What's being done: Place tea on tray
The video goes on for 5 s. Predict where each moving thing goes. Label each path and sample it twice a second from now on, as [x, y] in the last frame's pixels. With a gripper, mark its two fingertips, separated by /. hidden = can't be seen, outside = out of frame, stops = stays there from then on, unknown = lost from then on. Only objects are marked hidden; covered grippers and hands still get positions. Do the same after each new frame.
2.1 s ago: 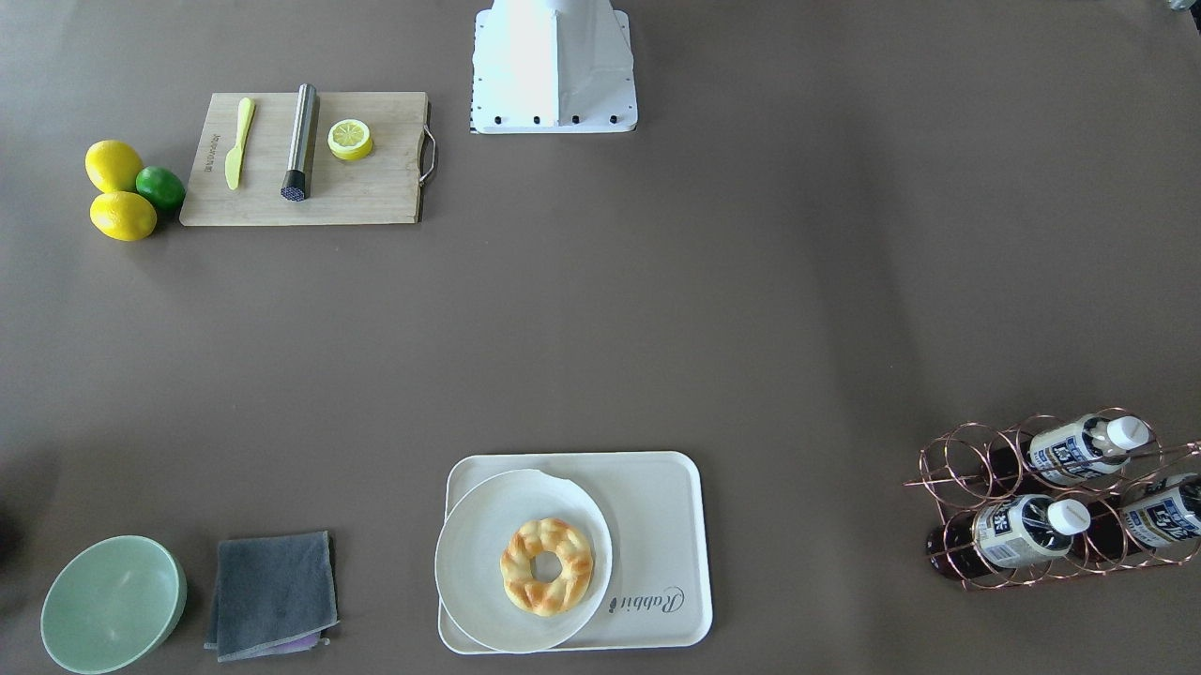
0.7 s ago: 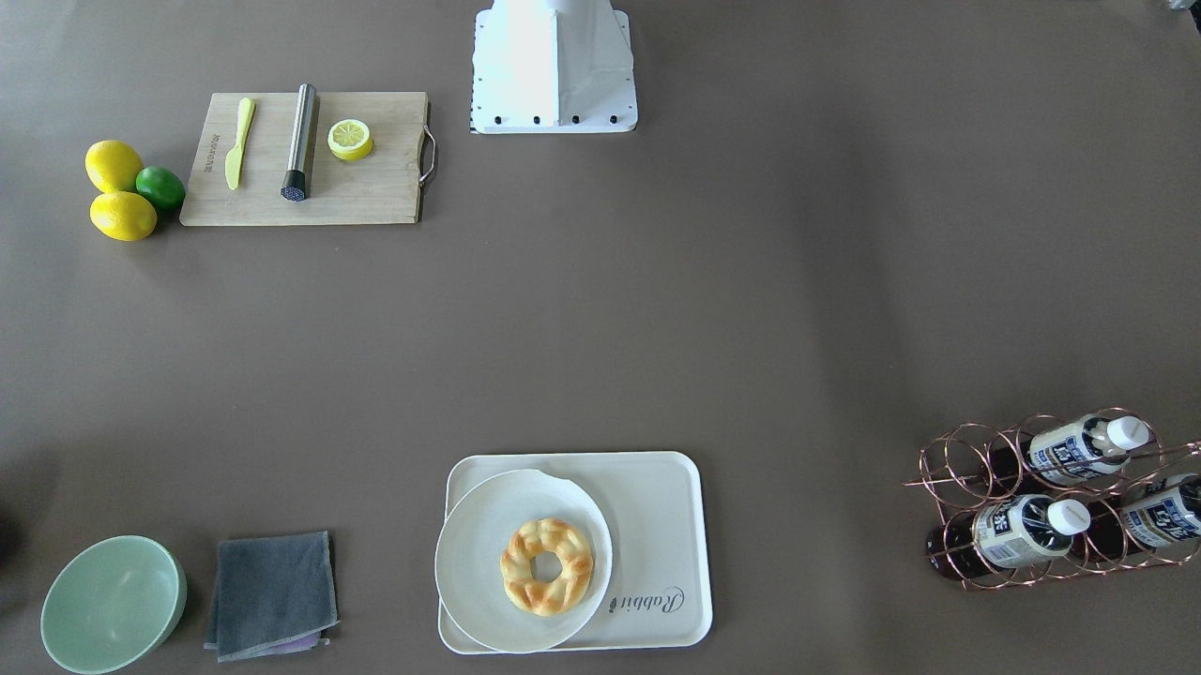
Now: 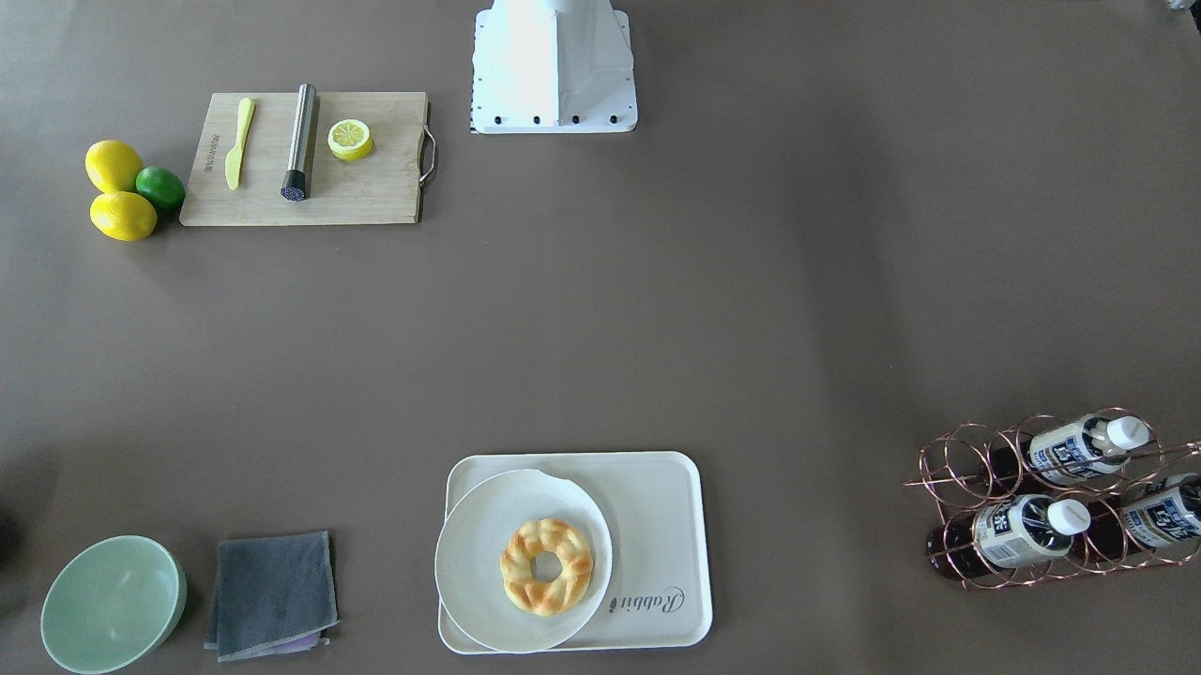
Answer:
robot's left gripper: outside outside outside outside outside outside outside/[1140, 301] outside/[1145, 362] [1147, 424]/[1062, 413] [1135, 428]/[1055, 416] [1180, 430]/[1094, 420]

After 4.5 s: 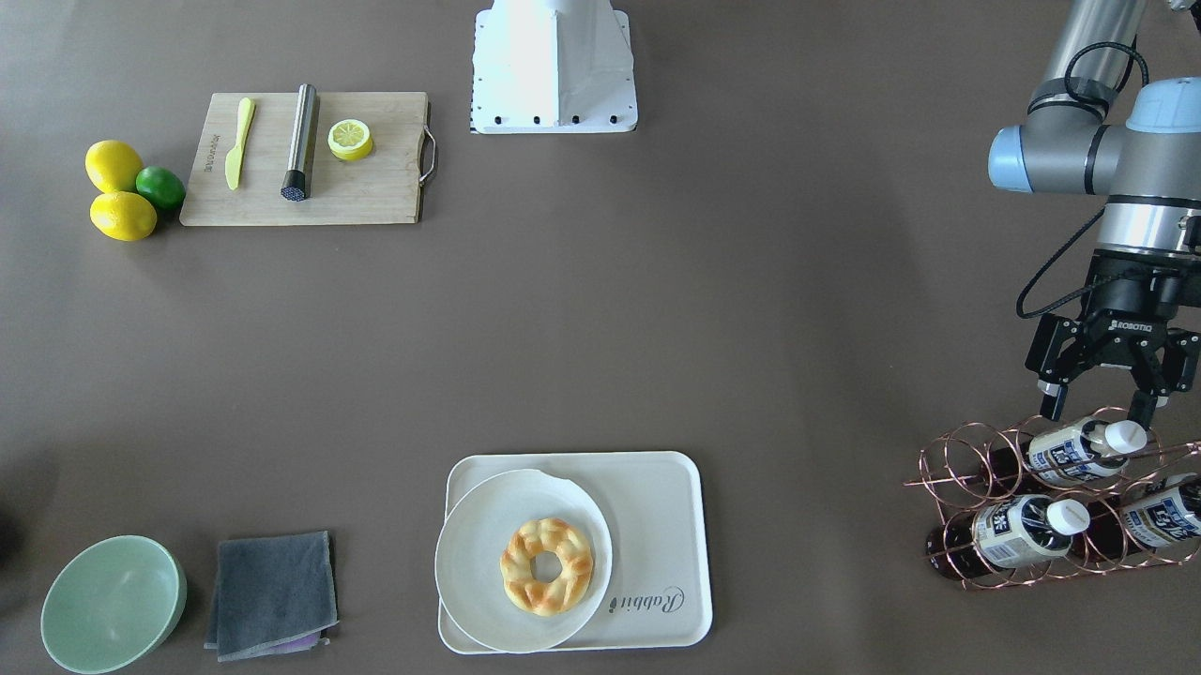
tea bottle with white cap: [1062, 454] [1062, 454] [1062, 454] [1062, 454] [1062, 453] [1061, 451] [1074, 431] [1101, 393] [1129, 356] [996, 322] [765, 291]
robot's left gripper: [1134, 428]/[1053, 416] [1176, 430]/[1091, 419] [1183, 439]/[1102, 431] [1171, 442]/[1096, 433] [1159, 445]/[1102, 438] [1144, 445]/[1113, 441] [1182, 435]/[1149, 430] outside outside [1097, 225]/[1057, 204] [709, 237]/[680, 218]

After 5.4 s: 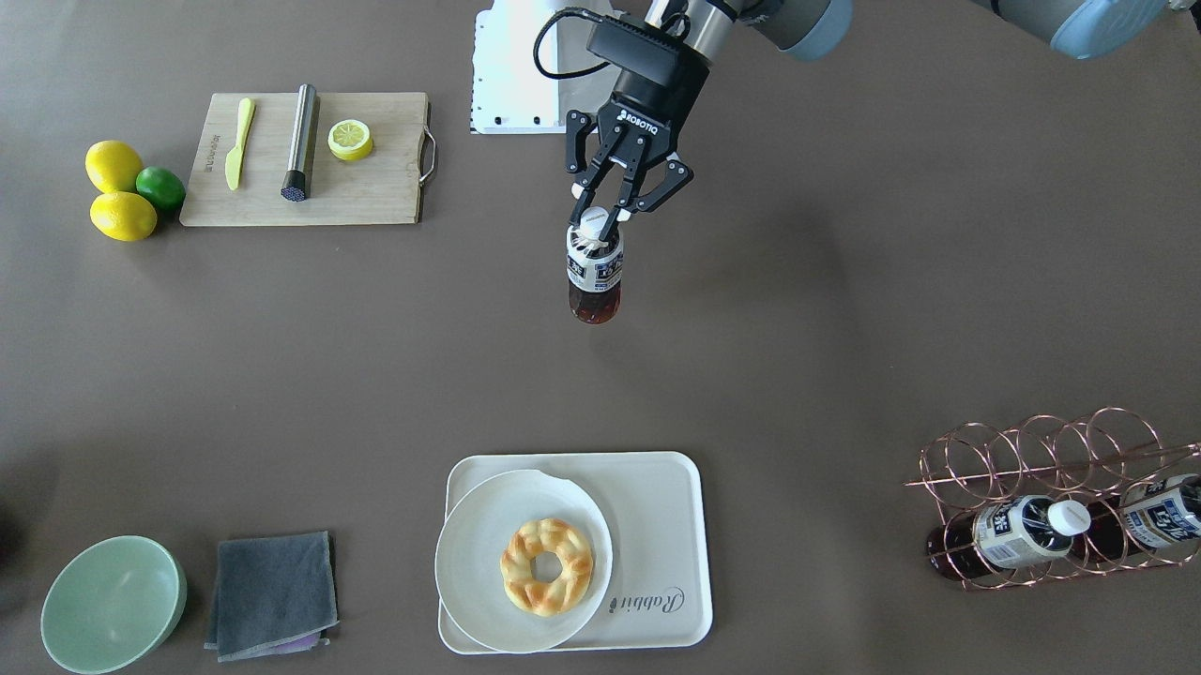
tea bottle with white cap: [595, 268] [574, 264] [558, 261] [562, 264] [566, 268] [574, 272] stops
robot's left gripper: [605, 225]/[580, 211] [567, 218]/[545, 205] [559, 218]/[537, 204] [562, 221]/[540, 208] [568, 224]/[546, 211] [586, 224]/[533, 193] [584, 189]/[519, 147] [690, 248]/[619, 200] [955, 273]/[881, 224] [1165, 265]/[1089, 220] outside/[1181, 236]
robot's right gripper: outside outside outside outside outside outside outside outside outside outside [246, 211]/[163, 269]

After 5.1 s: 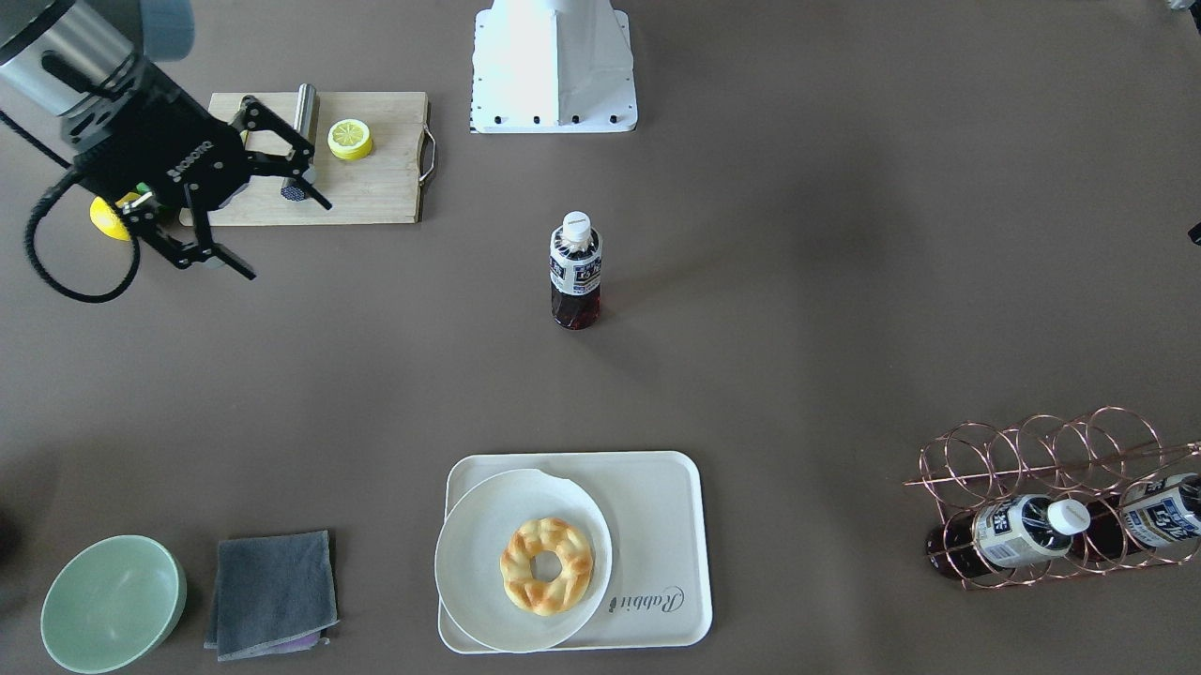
robot's left gripper: outside/[1192, 239] outside outside outside outside stops
robot's right gripper: [313, 194]/[237, 255] [477, 158]/[419, 221] [515, 159]/[458, 217] [552, 147]/[498, 203] [596, 160]/[541, 209] [601, 185]/[541, 226] [607, 193]/[552, 231] [602, 205]/[548, 240] [600, 211]/[548, 244] [601, 211]/[552, 242] [595, 223]/[568, 240]

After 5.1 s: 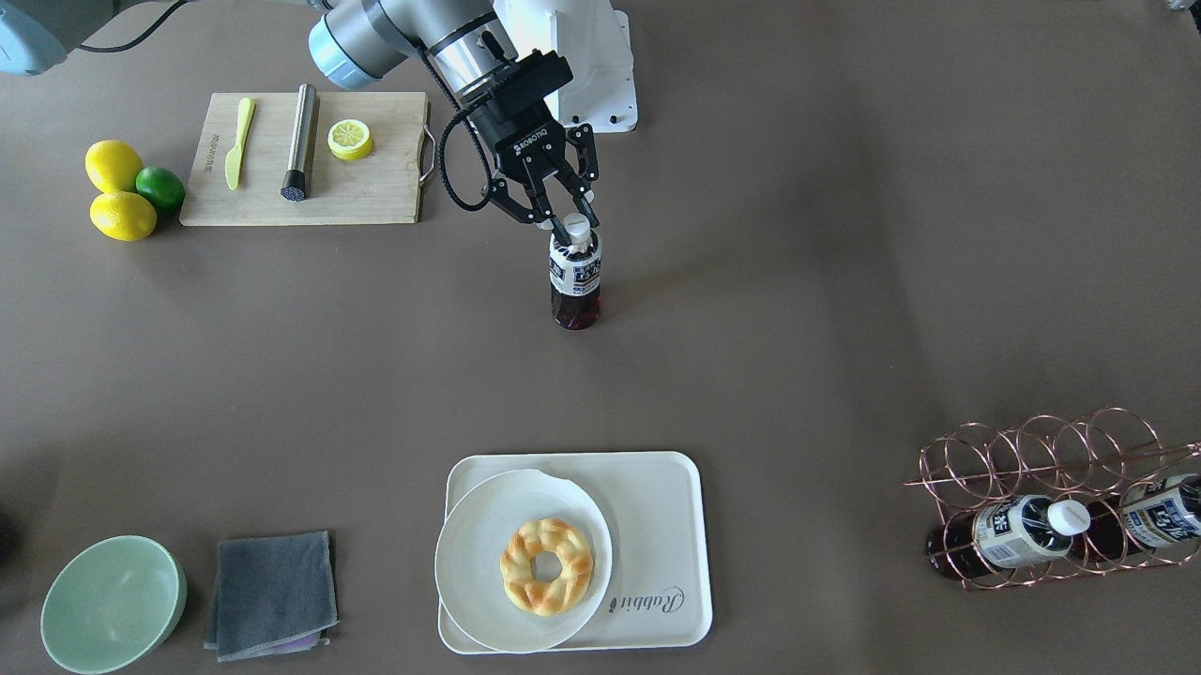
tea bottle with white cap: [576, 274] [591, 275] [606, 276] [637, 365] [670, 464] [682, 508] [678, 509] [673, 510] [669, 510] stops
robot's right gripper: [595, 223]/[572, 238] [618, 213]/[594, 229] [666, 251]/[638, 267] [744, 391]/[710, 405] [736, 475]/[703, 488] [722, 492]/[689, 505] [714, 492]/[682, 504] [711, 492]/[679, 504] [726, 480]/[659, 504] [748, 466]/[656, 503] [707, 429]/[606, 473]

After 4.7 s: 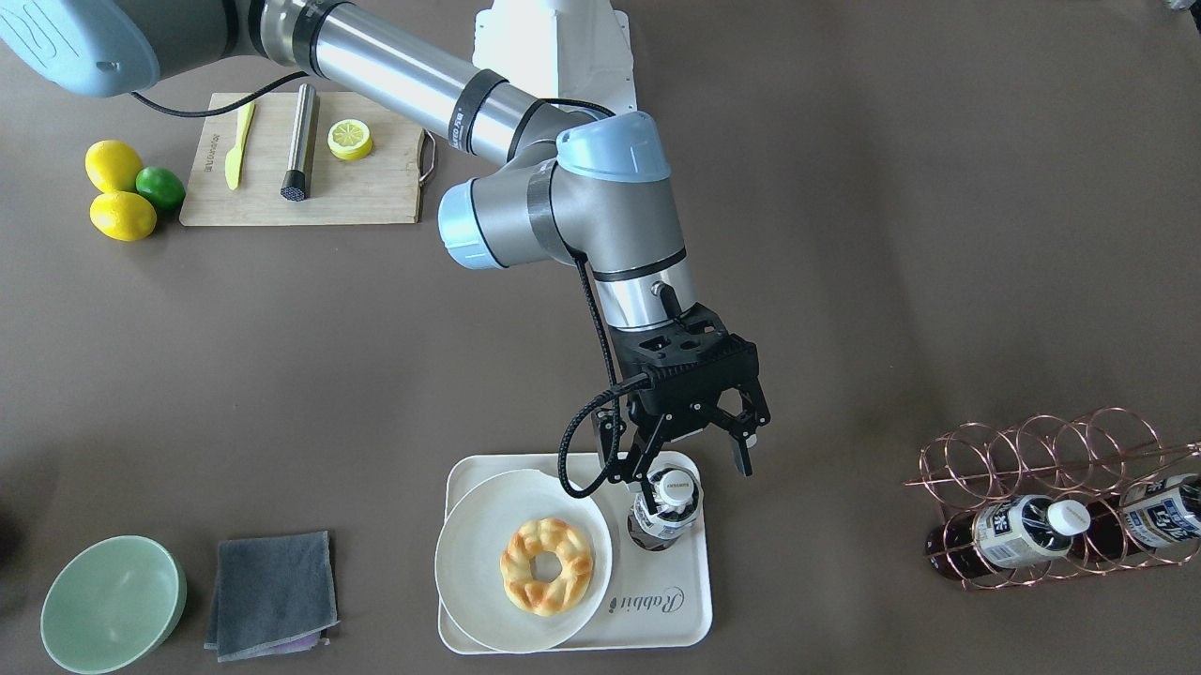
robot's right gripper: [750, 457]/[654, 499] [590, 410]/[484, 447] [158, 392]/[50, 409] outside outside outside outside stops

